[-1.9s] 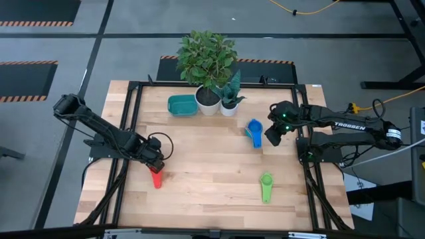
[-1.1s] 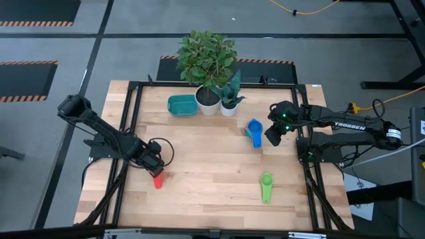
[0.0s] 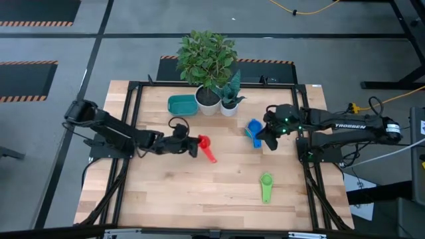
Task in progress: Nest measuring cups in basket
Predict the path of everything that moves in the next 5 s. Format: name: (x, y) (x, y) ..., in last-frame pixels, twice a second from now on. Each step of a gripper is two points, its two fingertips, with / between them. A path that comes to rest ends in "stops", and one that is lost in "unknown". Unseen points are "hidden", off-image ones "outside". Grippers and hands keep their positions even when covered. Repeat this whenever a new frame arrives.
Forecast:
red measuring cup: (206, 147) (217, 144) (229, 140) (236, 136) (236, 133) (236, 133) (236, 132) (238, 130) (245, 123) (253, 126) (253, 131)
robot's left gripper: (201, 140)/(201, 140) (221, 134)/(221, 134) (234, 126)/(234, 126) (231, 127)/(231, 127) (232, 124)/(232, 124) (232, 124)/(232, 124) (232, 125)/(232, 125) stops
robot's right gripper: (256, 138)/(256, 136) (252, 144)/(252, 142) (249, 147)/(249, 145) (248, 148)/(249, 146) (246, 147)/(246, 145) (244, 144)/(245, 142) (245, 143)/(245, 143) (245, 141)/(245, 141) (253, 133)/(253, 133) (263, 136)/(263, 136) (261, 140)/(261, 140)

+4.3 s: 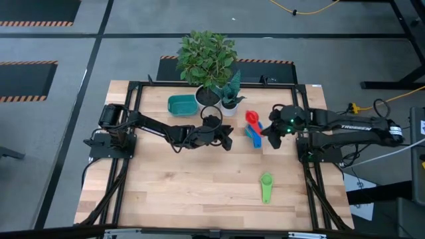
red measuring cup: (253, 122) (253, 131) stops
robot's right gripper: (261, 133)/(261, 133) (261, 141)/(261, 141) (262, 140)/(262, 140) (263, 140)/(263, 140) (263, 140)/(263, 139) (261, 142)/(262, 141) (263, 151)/(263, 150) (269, 169)/(269, 167) (266, 174)/(266, 171) (264, 180)/(262, 178) (261, 175)/(260, 173)

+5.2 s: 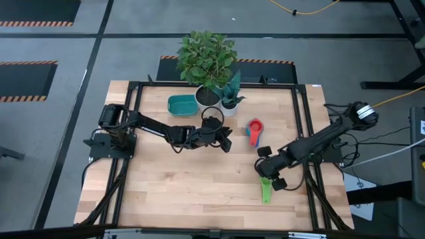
green measuring cup: (267, 187) (267, 187) (267, 187) (267, 187) (267, 187) (267, 187) (265, 187) (266, 179) (264, 153) (263, 139) (257, 131)
robot's right gripper: (262, 175)/(261, 173) (263, 177)/(262, 175) (264, 177)/(263, 174) (264, 176)/(263, 174) (265, 177)/(263, 174) (265, 177)/(264, 175) (265, 178)/(264, 176) (263, 167)/(263, 166) (261, 136)/(261, 136) (262, 130)/(261, 130) (254, 119)/(254, 118)

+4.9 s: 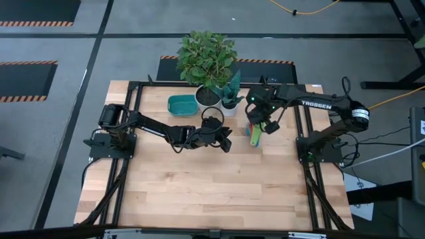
robot's right gripper: (255, 121)/(255, 120) (256, 120)/(255, 119) (255, 123)/(254, 122) (254, 125)/(254, 124) (255, 123)/(255, 122) (255, 123)/(255, 122) (255, 123)/(254, 122) (256, 124)/(254, 120) (266, 125)/(264, 121) (279, 124)/(279, 120) (283, 122)/(284, 118)

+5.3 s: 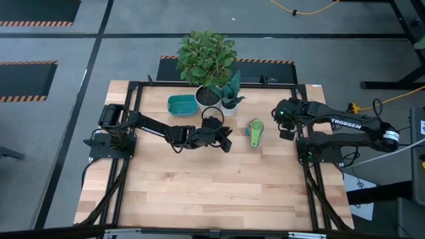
red measuring cup: (255, 131) (255, 131) (255, 131) (253, 131) (249, 132) (241, 134) (233, 137) (227, 138) (221, 140) hidden hidden
green measuring cup: (256, 132) (256, 132) (256, 132) (254, 132) (250, 133) (242, 135) (233, 138) (227, 139) (220, 141) stops
blue measuring cup: (256, 132) (256, 132) (255, 132) (253, 132) (249, 133) (240, 135) (231, 137) (226, 138) (220, 140) hidden hidden
teal measuring cup: (253, 129) (253, 129) (253, 129) (251, 130) (246, 131) (238, 133) (230, 136) (228, 136) hidden hidden hidden
robot's left gripper: (230, 128)/(232, 130) (230, 128)/(232, 130) (230, 127)/(232, 130) (227, 123)/(229, 126) (224, 124)/(226, 127) (222, 125)/(224, 128) (222, 126)/(224, 128) (222, 126)/(224, 128) (222, 126)/(224, 128) (218, 125)/(220, 128) (189, 128)/(192, 131)
robot's right gripper: (283, 122)/(284, 119) (282, 122)/(282, 118) (276, 125)/(277, 121) (264, 129)/(264, 125) (255, 131)/(255, 127) (246, 133)/(246, 129) (239, 138)/(239, 134) (232, 142)/(232, 138) (224, 143)/(224, 139) (230, 143)/(230, 140) (244, 131)/(244, 127)

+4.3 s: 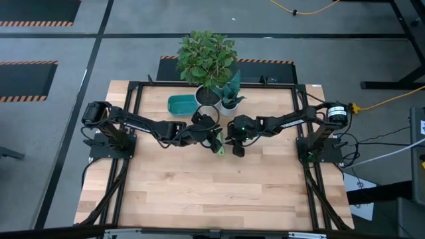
robot's left gripper: (221, 126)/(223, 129) (203, 129)/(205, 132) (187, 142)/(189, 144) (183, 141)/(186, 142) (182, 138)/(187, 141) (182, 137)/(188, 141) (181, 136)/(190, 141) (184, 140)/(192, 144) (201, 151)/(208, 154) (208, 152)/(214, 153) (211, 148)/(217, 148)
robot's right gripper: (225, 143)/(226, 139) (238, 136)/(238, 133) (248, 130)/(249, 126) (249, 132)/(249, 128) (249, 132)/(249, 128) (249, 132)/(249, 128) (249, 132)/(250, 128) (249, 132)/(250, 128) (248, 132)/(248, 128) (236, 135)/(237, 131) (227, 144)/(227, 140)

